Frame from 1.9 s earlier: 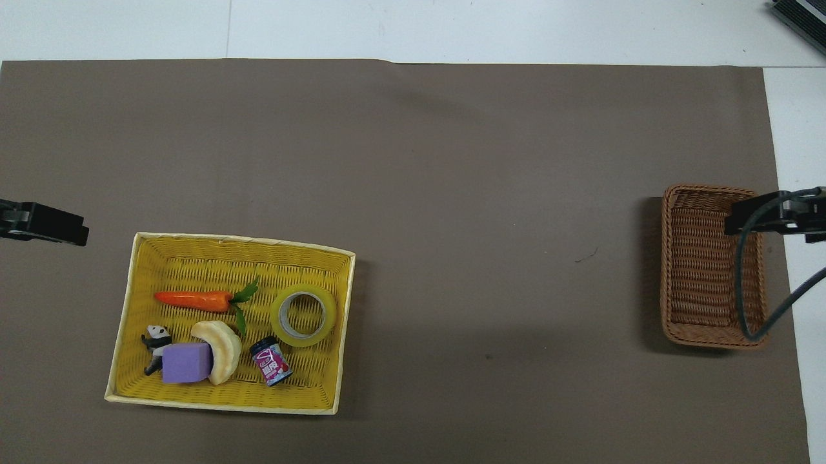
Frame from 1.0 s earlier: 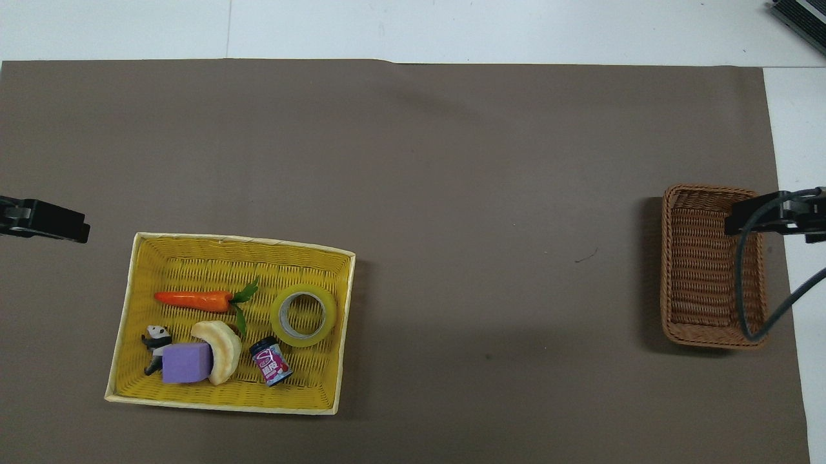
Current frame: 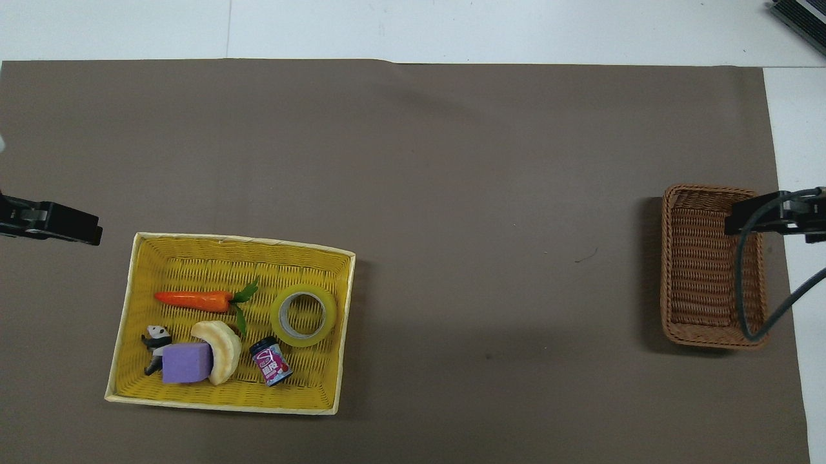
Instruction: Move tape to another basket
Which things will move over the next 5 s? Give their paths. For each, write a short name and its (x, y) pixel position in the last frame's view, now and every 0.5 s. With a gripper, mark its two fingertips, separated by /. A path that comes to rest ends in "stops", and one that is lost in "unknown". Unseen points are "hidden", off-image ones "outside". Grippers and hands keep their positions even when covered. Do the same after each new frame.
yellow tape roll: (303, 314) (303, 314) (303, 314) (303, 314) (303, 314) (303, 314) (306, 303) (288, 273) (367, 288) (440, 314) (470, 327)
robot's left gripper: (93, 235)/(14, 227) (177, 244)/(98, 240) (249, 253)/(179, 252) (270, 273)/(211, 272) (296, 299)/(247, 298) (305, 309)/(264, 310) (289, 302)/(278, 302) (267, 274)/(254, 275) (335, 285)/(322, 288) (429, 318)/(417, 322) (452, 331)/(441, 335)
robot's right gripper: (817, 236)/(736, 228) (817, 236)/(736, 228) (817, 236)/(736, 228) (817, 236)/(736, 228) (817, 236)/(736, 228) (817, 236)/(736, 228) (817, 236)/(736, 228) (817, 236)/(736, 228) (820, 258)/(737, 251) (695, 257)/(635, 250) (602, 264)/(559, 251)

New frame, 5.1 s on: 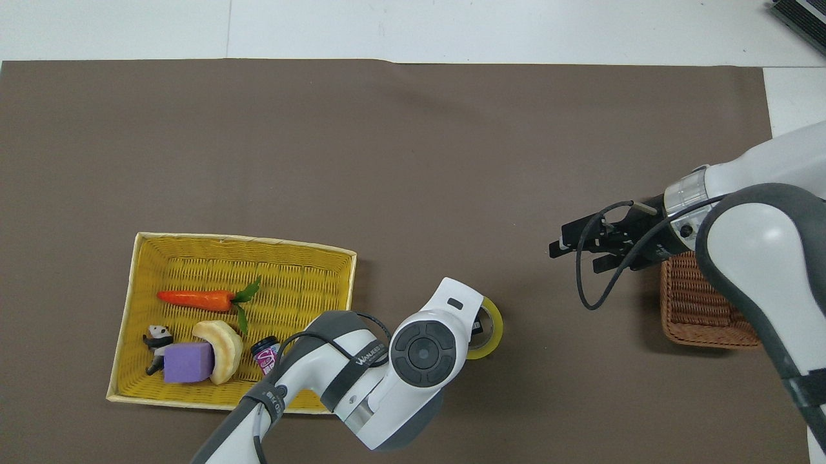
yellow tape roll: (471, 327) (479, 288) (501, 284) (517, 286) (522, 286) (523, 277) (559, 264) (659, 259) (735, 255) (756, 248) (732, 251)
robot's left gripper: (451, 328)/(440, 331) (463, 292)/(453, 297) (484, 289)/(474, 295) (501, 291)/(491, 297) (504, 293)/(494, 299) (519, 281)/(490, 299) (497, 267)/(451, 295) (388, 232)/(341, 257) (267, 203)/(216, 222) (158, 203)/(93, 207) (100, 219)/(25, 215)
robot's right gripper: (599, 266)/(557, 252) (588, 273)/(547, 258) (573, 276)/(537, 269) (567, 278)/(533, 269) (559, 276)/(537, 270) (561, 274)/(542, 267) (598, 261)/(581, 252) (704, 255)/(684, 252) (789, 247)/(767, 251) (808, 234)/(784, 248) (781, 237)/(758, 252)

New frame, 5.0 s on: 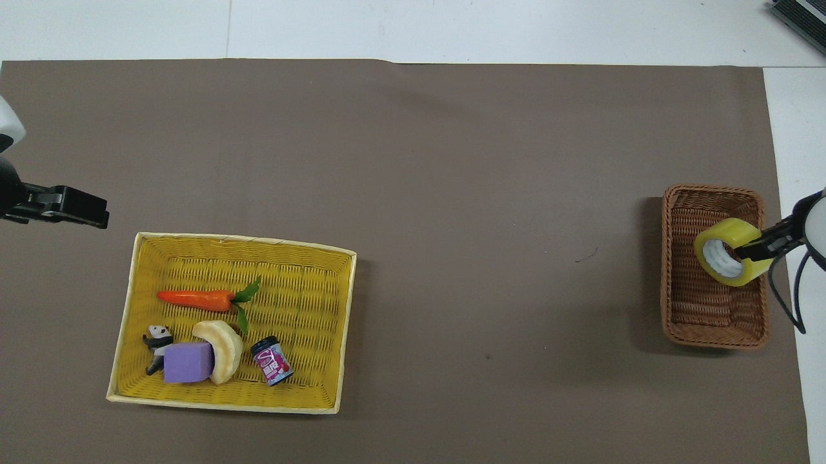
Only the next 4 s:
yellow tape roll: (732, 251) (715, 265) stops
robot's left gripper: (100, 219)/(25, 215) (103, 217)/(30, 213) (100, 217)/(26, 213) (88, 212)/(11, 208) (73, 214)/outside (72, 220)/outside stops
robot's right gripper: (781, 238)/(758, 252) (765, 252)/(730, 269) (764, 237)/(716, 252) (743, 209)/(682, 205) (773, 223)/(703, 210) outside/(758, 236) outside/(749, 264) (819, 276)/(735, 260) outside/(744, 245)

